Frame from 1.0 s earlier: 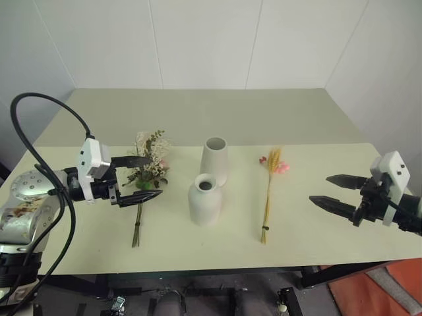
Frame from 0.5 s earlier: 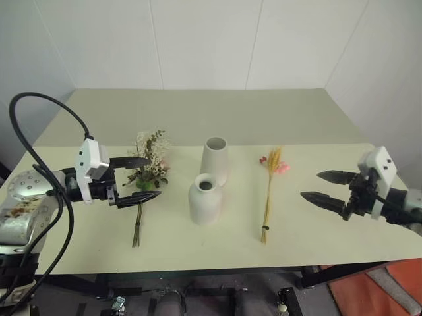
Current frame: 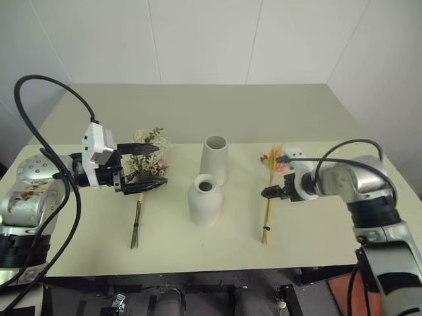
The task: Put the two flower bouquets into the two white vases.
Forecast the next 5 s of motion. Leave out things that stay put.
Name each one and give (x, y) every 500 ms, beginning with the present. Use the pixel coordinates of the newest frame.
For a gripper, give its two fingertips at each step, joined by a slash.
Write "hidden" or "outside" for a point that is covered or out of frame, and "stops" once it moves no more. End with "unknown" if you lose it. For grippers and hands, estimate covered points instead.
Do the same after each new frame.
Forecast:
yellow wheat bouquet with pink flowers: (271, 186) (275, 186) (272, 82) (241, 81) (209, 81) (201, 97) (202, 98) stops
dried rose bouquet with white sprigs: (145, 176) (145, 176) (145, 176) (145, 176) (145, 176) (144, 175) (142, 173) (142, 146) (164, 42) (217, 47) (222, 66)
left gripper: (160, 148)/(168, 180) (161, 146)/(169, 179) (160, 143)/(167, 176) (157, 146)/(165, 178) (154, 148)/(163, 180) (148, 155)/(156, 180) (138, 166)/(144, 179) (131, 161)/(134, 165) (173, 83)/(179, 86) (224, 94)/(229, 98) (209, 122)/(214, 130)
right gripper: (266, 189)/(261, 194) (270, 183)/(267, 188) (267, 103)/(268, 107) (239, 99)/(237, 101) (212, 94)/(207, 95) (235, 109)/(218, 117) (259, 134)/(246, 152) (280, 155)/(272, 180) (285, 166)/(279, 193) (289, 170)/(284, 197) (293, 171)/(287, 199)

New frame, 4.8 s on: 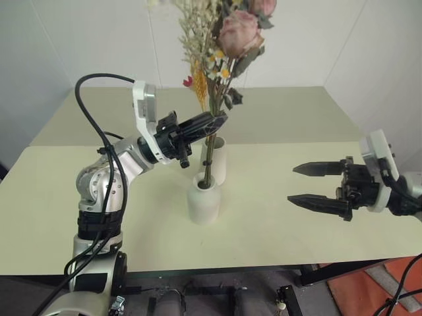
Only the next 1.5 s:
dried rose bouquet with white sprigs: (222, 59) (224, 76) (226, 93) (228, 106)
left gripper: (223, 112)/(228, 117) (189, 136)/(195, 150) (156, 161)/(162, 183) (124, 180)/(131, 211)
right gripper: (293, 169)/(287, 197) (293, 173)/(287, 201) (293, 176)/(287, 204) (293, 180)/(288, 207)

